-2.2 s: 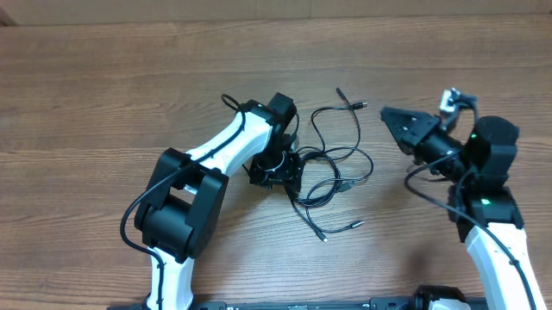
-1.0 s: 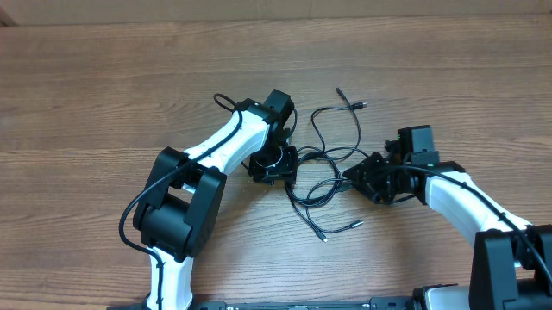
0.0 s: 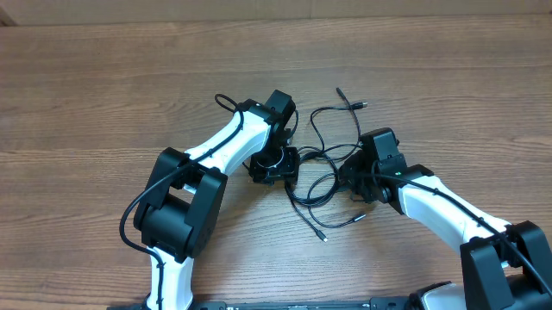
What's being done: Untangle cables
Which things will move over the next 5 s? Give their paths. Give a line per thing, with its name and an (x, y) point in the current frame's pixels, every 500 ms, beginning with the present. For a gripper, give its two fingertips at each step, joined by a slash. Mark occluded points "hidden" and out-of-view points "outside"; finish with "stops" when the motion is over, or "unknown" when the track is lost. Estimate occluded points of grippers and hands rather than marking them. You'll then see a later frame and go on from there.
tangled black cables: (327, 168) (323, 168) (320, 167) (317, 166) (317, 164) (318, 164) (323, 164) (332, 163) (342, 160) (352, 156) (360, 154)
robot's left gripper: (274, 183)/(295, 182) (272, 183)/(296, 182) (272, 183)/(296, 182) (265, 190)/(296, 188) (259, 199)/(292, 197) (261, 195)/(293, 193) (267, 185)/(290, 184) (277, 183)/(294, 183) (297, 178)/(310, 178) (302, 170)/(321, 170) (306, 176)/(322, 177)
robot's right gripper: (344, 172)/(347, 176) (346, 171)/(352, 179) (343, 170)/(343, 170) (328, 153)/(328, 153) (330, 144)/(330, 144) (328, 145)/(328, 145) (370, 149)/(370, 149) (389, 165)/(389, 165) (371, 130)/(371, 130) (369, 130)/(369, 130) (377, 106)/(377, 106)

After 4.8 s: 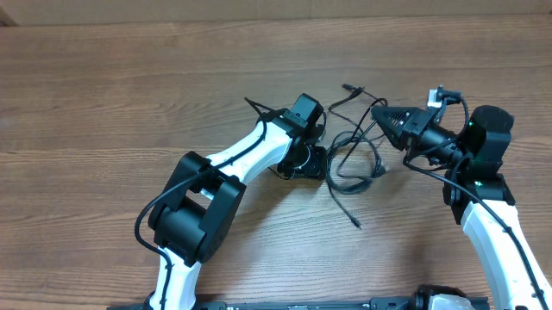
tangled black cables: (356, 152) (365, 157) (373, 161) (373, 163) (373, 164) stops
robot's left gripper: (307, 175)/(323, 176) (303, 175)/(327, 177) (292, 177)/(315, 177) (257, 155)/(282, 153) (241, 151)/(266, 146) (234, 151)/(271, 145) (234, 151)/(271, 145) (238, 150)/(273, 145) (242, 151)/(277, 146) (246, 150)/(273, 147) (253, 149)/(266, 148)
robot's right gripper: (374, 111)/(374, 111) (395, 122)/(395, 122) (423, 174)/(424, 175) (440, 156)/(451, 171) (370, 157)/(391, 166) (329, 162)/(345, 165) (333, 166)/(341, 167) (333, 166)/(341, 167) (326, 183)/(332, 184) (309, 183)/(319, 184) (318, 165)/(335, 169)

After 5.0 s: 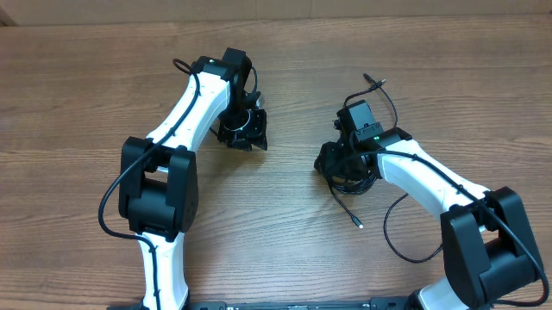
tangled black cables: (372, 168) (348, 170) (341, 172) (335, 175) (328, 176) (313, 174) stops
robot's left gripper: (253, 149)/(266, 148) (255, 149)/(265, 148) (256, 156)/(261, 155) (272, 169)/(285, 168) (284, 176)/(284, 176) (254, 162)/(262, 159) (258, 180)/(268, 178) (260, 196)/(277, 191) (264, 201)/(278, 193) (265, 198)/(272, 194) (265, 196)/(270, 193)
robot's right gripper: (318, 165)/(335, 169) (300, 180)/(305, 181) (277, 185)/(293, 187) (324, 172)/(346, 175) (333, 174)/(334, 174) (307, 167)/(307, 167) (309, 173)/(309, 173) stops

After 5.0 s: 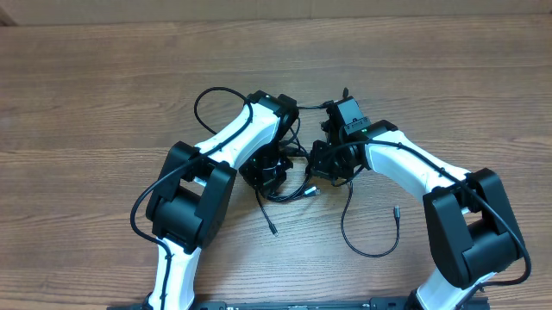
tangled black cables: (310, 173) (312, 171) (316, 166) (321, 164) (324, 164) (324, 164) (317, 166) stops
robot's left gripper: (265, 196)/(270, 193) (267, 194)/(267, 194) (280, 165)/(280, 165) (286, 158)/(286, 158) (288, 156)/(289, 156) (297, 138)/(297, 138) (263, 149)/(263, 148) (231, 167)/(243, 162) (256, 173)/(275, 166) (270, 177)/(285, 172) (269, 174)/(277, 171)
robot's right gripper: (310, 171)/(310, 172) (311, 172)/(311, 172) (306, 170)/(318, 174) (303, 176)/(322, 185) (309, 172)/(324, 181) (319, 179)/(319, 180) stops

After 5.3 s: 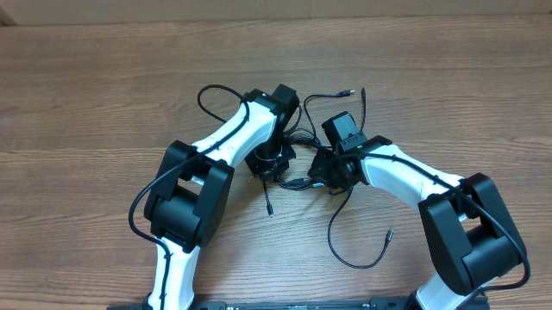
tangled black cables: (314, 167) (315, 165) (316, 161) (312, 165) (308, 170) (305, 172) stops
robot's left gripper: (270, 178)/(275, 176) (275, 175)/(275, 175) (276, 156)/(276, 156) (267, 153)/(267, 153) (236, 172)/(242, 170) (230, 171)/(237, 170) (247, 160)/(261, 158) (249, 186)/(264, 185) (232, 196)/(249, 194) (231, 190)/(248, 185) (239, 185)/(257, 178)
robot's right gripper: (318, 177)/(318, 177) (318, 177)/(318, 177) (319, 174)/(319, 174) (320, 174)/(322, 175) (320, 174)/(322, 175) (317, 179)/(317, 179) (296, 173)/(298, 174) (306, 179)/(313, 182) (312, 176)/(322, 179) stops

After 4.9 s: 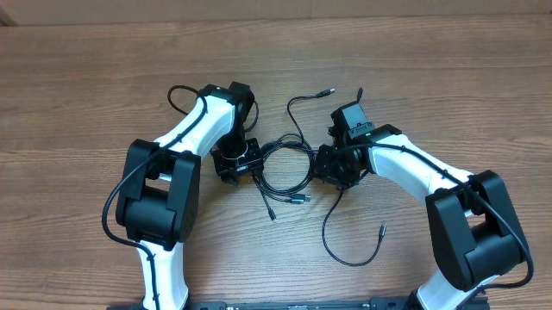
tangled black cables: (304, 172) (299, 177) (298, 178) (298, 179) (300, 181) (302, 183) (302, 183) (303, 183) (298, 183) (286, 181) (282, 180)
robot's left gripper: (238, 185)/(257, 179) (231, 195)/(250, 188) (224, 195)/(248, 189) (225, 194)/(252, 191) (209, 191)/(241, 189) (200, 178)/(230, 173) (238, 156)/(247, 155) (258, 190)/(268, 190) (230, 211)/(245, 211) (209, 195)/(221, 194) (219, 170)/(236, 168)
robot's right gripper: (312, 174)/(323, 178) (312, 173)/(322, 177) (302, 171)/(314, 175) (294, 176)/(308, 178) (318, 183)/(333, 188) (308, 179)/(327, 182) (299, 162)/(311, 165) (309, 163)/(322, 166) stops

